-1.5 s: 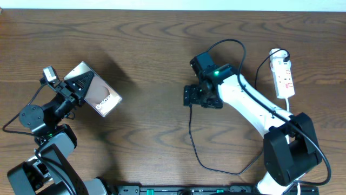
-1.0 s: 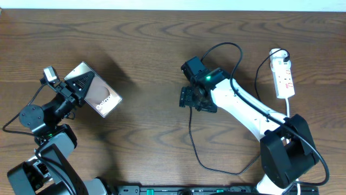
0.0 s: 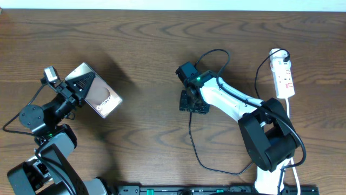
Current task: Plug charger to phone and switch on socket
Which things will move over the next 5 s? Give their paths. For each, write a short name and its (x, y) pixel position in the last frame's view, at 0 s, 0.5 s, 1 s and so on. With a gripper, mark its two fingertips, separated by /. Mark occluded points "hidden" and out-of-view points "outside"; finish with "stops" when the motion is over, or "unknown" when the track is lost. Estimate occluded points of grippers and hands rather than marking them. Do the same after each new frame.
Galaxy smartphone: (94, 90) (94, 90) (94, 90) (94, 90) (95, 90) (98, 89) (100, 88) (97, 84) stops
black charger cable: (238, 124) (235, 123) (231, 122) (228, 121) (223, 123) (219, 121) (215, 120) (214, 118) stops
robot's left gripper: (92, 75)/(92, 75) (93, 75)/(93, 75) (93, 75)/(93, 75) (93, 75)/(93, 75) (93, 76)/(93, 75) (93, 76)/(93, 75) (99, 73)/(99, 73) (94, 69)/(94, 69) stops
robot's right gripper: (184, 108)/(196, 110) (187, 108)/(192, 109) (188, 110)/(188, 110) (163, 108)/(163, 108) (148, 121)/(148, 121) (140, 116)/(140, 116) (133, 119)/(133, 119) (130, 114)/(130, 114) (128, 110)/(128, 110) stops

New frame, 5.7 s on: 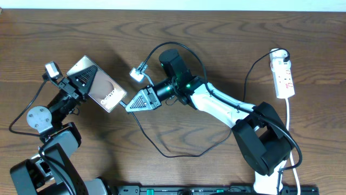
robot's right gripper: (127, 109)/(127, 109) (126, 109)/(126, 109) (127, 110)/(127, 110) (127, 109)/(127, 109) (127, 110)/(127, 110) (127, 110)/(127, 110) (127, 110)/(127, 110) (125, 108)/(125, 108) (122, 106)/(122, 106) (120, 105)/(123, 101) (124, 100)/(127, 96)

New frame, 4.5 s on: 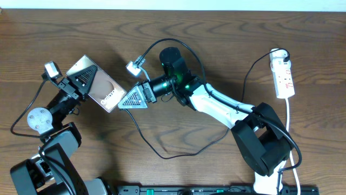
Galaxy smartphone: (97, 83) (100, 87) (103, 93) (109, 102) (115, 116) (115, 125) (114, 128) (113, 131) stops
black charger cable: (211, 116) (212, 119) (213, 122) (216, 126) (219, 130) stops
robot's left gripper: (95, 68)/(95, 68) (97, 70)/(97, 70) (107, 82)/(107, 82) (110, 87)/(110, 87) (114, 107)/(114, 107) (110, 119)/(110, 118) (107, 119)/(110, 114) (106, 121)/(112, 110) (104, 122)/(111, 107) (101, 123)/(108, 107) (97, 120)/(105, 105)
robot's right gripper: (120, 105)/(123, 101) (125, 99)/(128, 95) (152, 80)/(165, 84) (178, 79)/(198, 82) (198, 84)/(223, 86) (199, 85)/(224, 87) (198, 87)/(224, 89) (198, 88)/(224, 89) (198, 89)/(224, 91) (198, 89)/(224, 91) (195, 91)/(221, 92)

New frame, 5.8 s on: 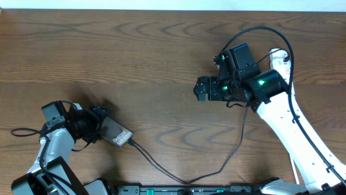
robot's left gripper: (101, 129)/(108, 112) (100, 131)/(107, 113) (99, 133)/(107, 115) (86, 146)/(97, 126) (73, 116)/(88, 99) (107, 83)/(133, 81) (122, 82)/(151, 89) stops
robot's right gripper: (195, 91)/(221, 92) (195, 91)/(221, 92) (195, 91)/(222, 92) (196, 90)/(222, 91) (196, 90)/(223, 91) (197, 91)/(223, 92) (199, 95)/(226, 96) (200, 95)/(226, 96) (209, 100)/(237, 101) (252, 87)/(282, 94) (289, 87)/(315, 103)

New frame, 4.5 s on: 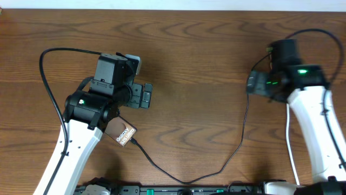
robot's right gripper: (252, 87)/(282, 94) (289, 87)/(315, 103) (283, 65)/(305, 77) (279, 60)/(300, 69) (270, 65)/(289, 70) stops

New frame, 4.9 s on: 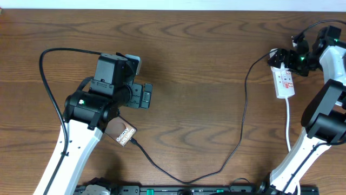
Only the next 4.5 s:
robot's right gripper: (269, 63)/(288, 69) (270, 64)/(289, 71) (269, 63)/(288, 70) (269, 63)/(287, 70) (268, 63)/(286, 71) (270, 67)/(289, 77) (299, 58)/(324, 73) (307, 61)/(334, 79) stops

